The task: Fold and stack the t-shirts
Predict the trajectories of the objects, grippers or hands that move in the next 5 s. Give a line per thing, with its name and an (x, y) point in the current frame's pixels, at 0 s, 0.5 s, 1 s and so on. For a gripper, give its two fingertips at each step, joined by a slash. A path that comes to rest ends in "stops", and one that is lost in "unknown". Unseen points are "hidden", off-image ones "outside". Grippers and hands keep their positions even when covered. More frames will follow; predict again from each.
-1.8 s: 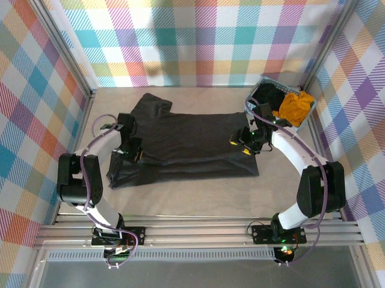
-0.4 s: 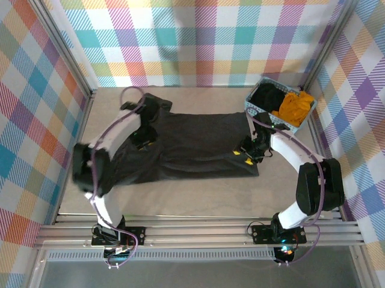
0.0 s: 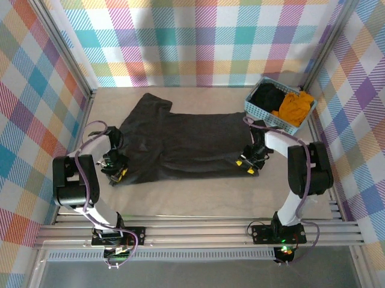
dark grey t-shirt: (179, 145) (179, 145) (178, 150) (177, 157) (176, 164) stops
robot's left gripper: (119, 179)/(122, 175) (109, 177)/(112, 174) (123, 161)/(126, 157) (131, 176)/(134, 172) (127, 190)/(130, 186) (121, 165)/(126, 159) (134, 123)/(139, 117) (137, 104)/(143, 99) (144, 108)/(151, 103) (146, 110)/(147, 110) (150, 109)/(150, 109)
robot's right gripper: (240, 164)/(248, 170) (243, 168)/(252, 173) (237, 159)/(245, 164) (230, 170)/(238, 174) (233, 191)/(241, 195) (232, 172)/(242, 177) (233, 126)/(241, 132) (242, 130)/(249, 135) (240, 136)/(248, 142) (242, 139)/(249, 145) (249, 135)/(253, 138)

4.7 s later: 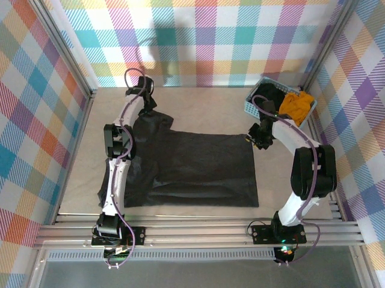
dark grey t-shirt: (176, 166) (176, 166) (176, 166) (176, 166) (177, 167) (178, 172) (179, 178) stops
robot's left gripper: (147, 110)/(147, 110) (150, 106)/(150, 106) (150, 105)/(151, 105) (149, 106)/(149, 106) (132, 114)/(132, 114) (129, 133)/(129, 133) (117, 164)/(117, 164) (116, 172)/(116, 172) (118, 172)/(119, 171) (119, 171)/(119, 171) (119, 164)/(119, 164)
robot's right gripper: (249, 140)/(254, 144) (248, 132)/(252, 134) (248, 131)/(252, 133) (250, 134)/(250, 134) (253, 130)/(253, 131) (254, 138)/(255, 138) (258, 155)/(258, 155) (254, 161)/(257, 162) (250, 161)/(254, 166) (251, 161)/(253, 164) (253, 157)/(254, 157)

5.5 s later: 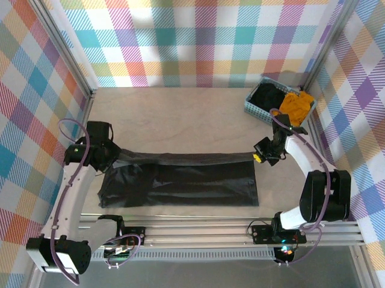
dark grey t-shirt: (179, 179) (179, 180) (179, 180) (178, 178) (178, 176) (177, 174) (178, 170) stops
robot's left gripper: (112, 156)/(112, 156) (114, 181)/(114, 181) (120, 190)/(120, 190) (120, 193)/(122, 191) (110, 163)/(114, 156) (111, 151)/(111, 151) (116, 144)/(121, 138) (139, 168)/(145, 163) (143, 167)/(143, 167) (142, 173)/(143, 172) (139, 172)/(146, 165)
robot's right gripper: (256, 158)/(257, 158) (256, 174)/(256, 175) (256, 178)/(257, 179) (233, 154)/(239, 157) (228, 166)/(233, 168) (229, 161)/(233, 163) (222, 144)/(227, 147) (219, 148)/(225, 151) (225, 155)/(231, 158) (224, 157)/(230, 161) (220, 155)/(227, 160)

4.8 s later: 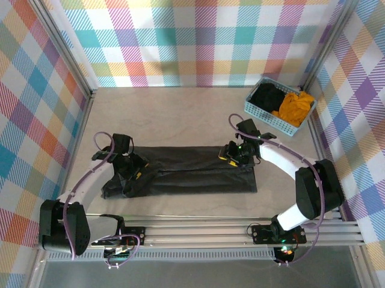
robot's left gripper: (140, 173)/(146, 165) (139, 176)/(146, 170) (135, 172)/(142, 166) (135, 169)/(141, 164) (138, 167)/(142, 164) (142, 167)/(142, 167) (146, 172)/(147, 172) (153, 182)/(153, 182) (162, 186)/(162, 186) (165, 189)/(166, 188) (160, 179)/(167, 175)

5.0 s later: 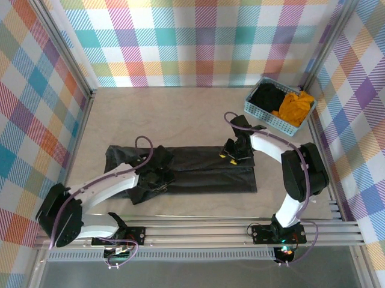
dark grey t-shirt: (178, 172) (178, 172) (178, 172) (178, 171) (178, 171) (178, 170) (178, 170) (179, 169) (184, 161) (189, 155) (190, 156)
robot's left gripper: (165, 184)/(172, 181) (128, 186)/(133, 179) (123, 189)/(129, 181) (122, 184)/(126, 179) (119, 172)/(120, 172) (114, 167)/(114, 167) (113, 164)/(117, 157) (141, 179)/(143, 175) (148, 155)/(151, 152) (162, 128)/(165, 125) (164, 123)/(167, 120)
robot's right gripper: (223, 156)/(230, 160) (209, 156)/(217, 159) (205, 157)/(213, 161) (205, 157)/(213, 161) (206, 157)/(213, 160) (211, 158)/(219, 161) (228, 155)/(235, 159) (231, 158)/(237, 162) (225, 167)/(232, 171) (222, 179)/(229, 182) (213, 180)/(220, 185)

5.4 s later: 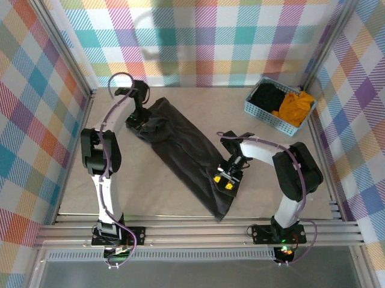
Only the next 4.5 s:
dark grey t-shirt: (189, 157) (189, 157) (192, 157) (193, 148) (193, 145) (193, 145) (193, 144) (193, 143) (193, 141) (193, 130)
robot's left gripper: (138, 128)/(141, 125) (163, 129)/(167, 125) (166, 136)/(168, 133) (185, 116)/(187, 112) (176, 111)/(182, 104) (155, 196)/(166, 192) (164, 204)/(173, 200) (171, 195)/(171, 195) (175, 183)/(175, 183) (169, 164)/(169, 164)
robot's right gripper: (218, 182)/(226, 187) (220, 160)/(229, 163) (208, 164)/(217, 166) (203, 164)/(210, 168) (207, 155)/(215, 161) (215, 190)/(225, 195) (209, 200)/(218, 203) (214, 197)/(215, 197) (213, 190)/(214, 190) (209, 163)/(209, 164)

